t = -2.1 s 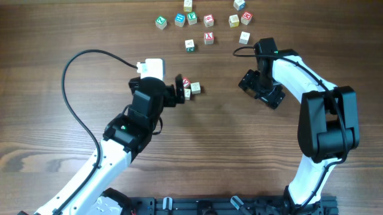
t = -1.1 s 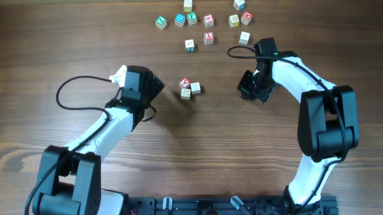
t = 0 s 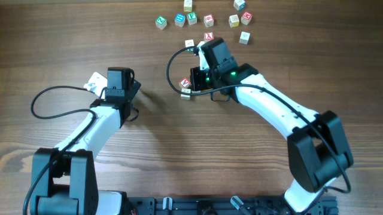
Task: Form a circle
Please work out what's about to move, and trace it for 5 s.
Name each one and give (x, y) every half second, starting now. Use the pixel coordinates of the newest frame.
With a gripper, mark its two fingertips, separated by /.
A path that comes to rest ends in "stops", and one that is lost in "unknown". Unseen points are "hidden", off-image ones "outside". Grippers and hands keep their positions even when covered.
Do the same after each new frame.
robot's right gripper: (192, 78)/(192, 78) (190, 79)/(190, 79) (175, 86)/(175, 86) (175, 89)/(175, 89) (177, 90)/(177, 90) (180, 91)/(180, 91) (176, 92)/(176, 92) (200, 82)/(200, 82) (208, 91)/(208, 91) (202, 95)/(202, 95) (201, 95)/(201, 95)

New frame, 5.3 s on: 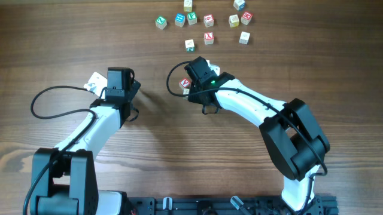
robot's right gripper: (200, 96)/(200, 96) (195, 94)/(196, 94) (197, 96)/(197, 96) (206, 96)/(207, 96) (209, 81)/(209, 82) (205, 82)/(206, 82) (203, 82)/(203, 82) (202, 82)/(202, 82) (209, 81)/(209, 81) (187, 63)/(188, 63) (181, 65)/(181, 65)

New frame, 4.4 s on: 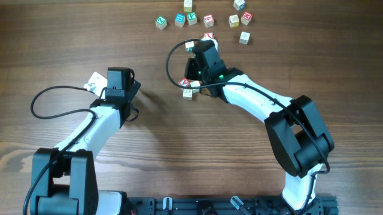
robot's right gripper: (190, 64)/(190, 64) (182, 64)/(182, 64) (173, 49)/(174, 49) (171, 62)/(171, 62) (173, 75)/(173, 75) (176, 79)/(177, 79) (172, 72)/(173, 72) (193, 52)/(193, 52) (245, 51)/(246, 51) (279, 60)/(280, 60) (333, 147)/(370, 166)

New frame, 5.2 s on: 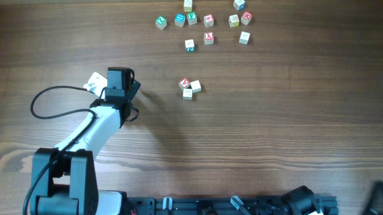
robot's left gripper: (112, 104)/(127, 82) (112, 104)/(127, 82) (112, 104)/(127, 82) (112, 104)/(127, 82) (112, 104)/(127, 82) (112, 104)/(127, 82) (112, 104)/(127, 82) (112, 104)/(127, 82) (74, 81)/(84, 56) (45, 105)/(48, 92) (62, 129)/(88, 117)
robot's right gripper: (380, 179)/outside (372, 150)/(380, 170) outside/(350, 163) (322, 144)/(299, 166) (290, 106)/(315, 112) (296, 105)/(324, 111) stops

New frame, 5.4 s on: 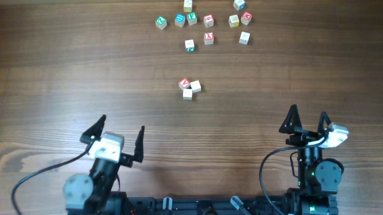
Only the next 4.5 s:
robot's left gripper: (106, 114)/(142, 125) (105, 114)/(138, 116) (100, 116)/(131, 114) stops
robot's right gripper: (294, 106)/(322, 112) (294, 106)/(322, 112) (294, 106)/(322, 112) (294, 106)/(322, 112) (283, 107)/(311, 110) (277, 110)/(308, 109) stops

